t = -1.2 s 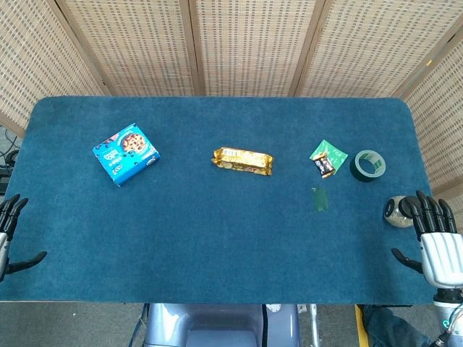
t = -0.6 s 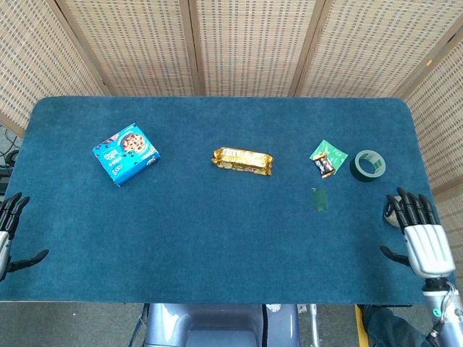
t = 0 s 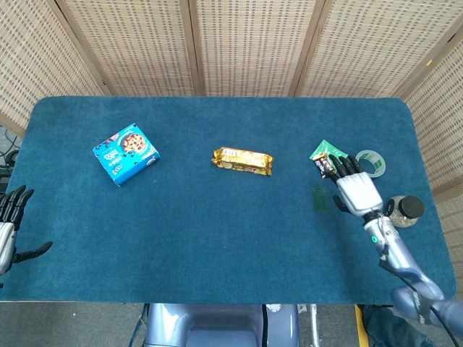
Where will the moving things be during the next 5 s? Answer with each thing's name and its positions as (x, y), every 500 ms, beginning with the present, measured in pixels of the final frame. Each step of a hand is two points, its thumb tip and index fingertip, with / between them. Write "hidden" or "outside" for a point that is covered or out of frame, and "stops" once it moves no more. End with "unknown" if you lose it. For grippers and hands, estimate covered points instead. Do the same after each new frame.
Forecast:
green tape strip: (320, 199) (320, 199) (320, 199) (320, 199) (320, 199) (320, 199) (320, 200) (320, 200) (320, 201) (321, 206) (323, 213)
left robot hand: (52, 243)/(33, 189) (53, 240)/(35, 187) (54, 239)/(37, 186) (54, 239)/(37, 186) (54, 239)/(37, 187) (54, 239)/(37, 187) (54, 239)/(37, 187) (54, 239)/(37, 187) (55, 239)/(38, 187) (57, 241)/(41, 189) (58, 244)/(43, 192)
right robot hand: (334, 196)/(326, 171) (324, 188)/(318, 167) (316, 185)/(313, 163) (315, 183)/(313, 166) (314, 181)/(312, 163) (314, 177)/(312, 158) (315, 175)/(314, 157) (316, 181)/(313, 161) (316, 184)/(313, 161) (318, 192)/(313, 167) (321, 197)/(315, 175)

